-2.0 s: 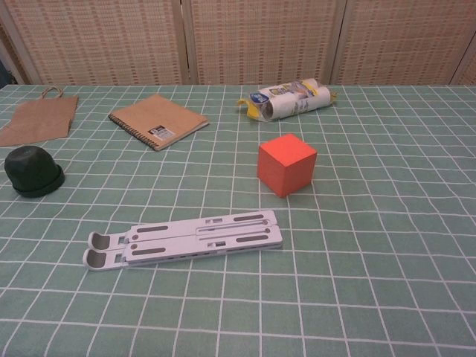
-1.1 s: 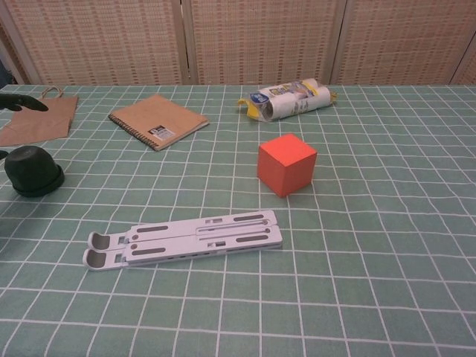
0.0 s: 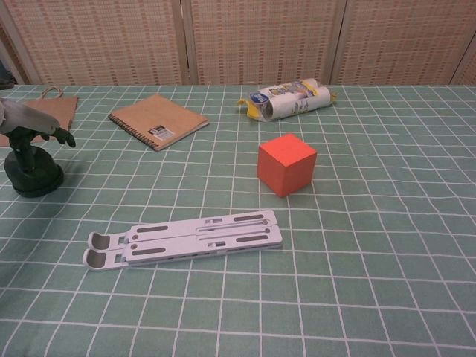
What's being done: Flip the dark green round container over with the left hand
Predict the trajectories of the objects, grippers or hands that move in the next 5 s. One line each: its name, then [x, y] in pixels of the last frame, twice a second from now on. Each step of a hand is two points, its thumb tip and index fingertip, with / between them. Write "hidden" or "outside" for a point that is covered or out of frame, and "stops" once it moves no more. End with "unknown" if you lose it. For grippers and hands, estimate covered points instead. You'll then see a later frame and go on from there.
dark green round cup: [32, 169] [32, 169] [31, 169] [27, 172] [22, 172] [39, 163] [67, 145] [54, 139] [9, 155] [45, 165] [35, 164]
dark green round tray: [39, 181] [39, 181] [38, 181] [33, 183] [28, 183] [46, 174] [79, 154] [63, 147] [12, 162] [54, 175] [42, 175]
left robot hand: [29, 170]/[74, 146] [35, 176]/[77, 154] [25, 178]/[63, 162] [17, 180]/[54, 167] [12, 180]/[48, 167] [28, 170]/[64, 157] [54, 148]/[93, 136] [40, 140]/[75, 129] [7, 160]/[20, 147] [35, 168]/[68, 158] [21, 169]/[60, 157]

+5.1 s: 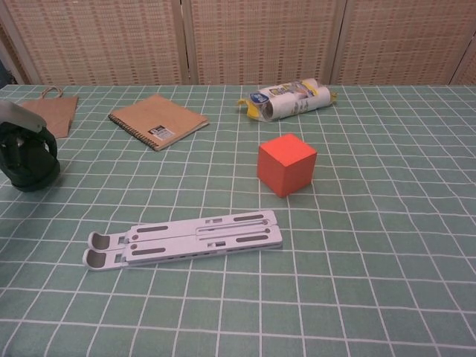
dark green round cup: [30, 164] [29, 168] [29, 167] [29, 167] [29, 167] [29, 166] [32, 163] [24, 152] [4, 153] [0, 167] [1, 168]
left robot hand: [16, 169]/[54, 157] [14, 175]/[55, 159] [12, 175]/[55, 151] [8, 172]/[48, 145] [9, 174]/[46, 145] [11, 173]/[48, 145] [9, 171]/[45, 146] [2, 158]/[35, 133] outside outside [0, 152]/[16, 123]

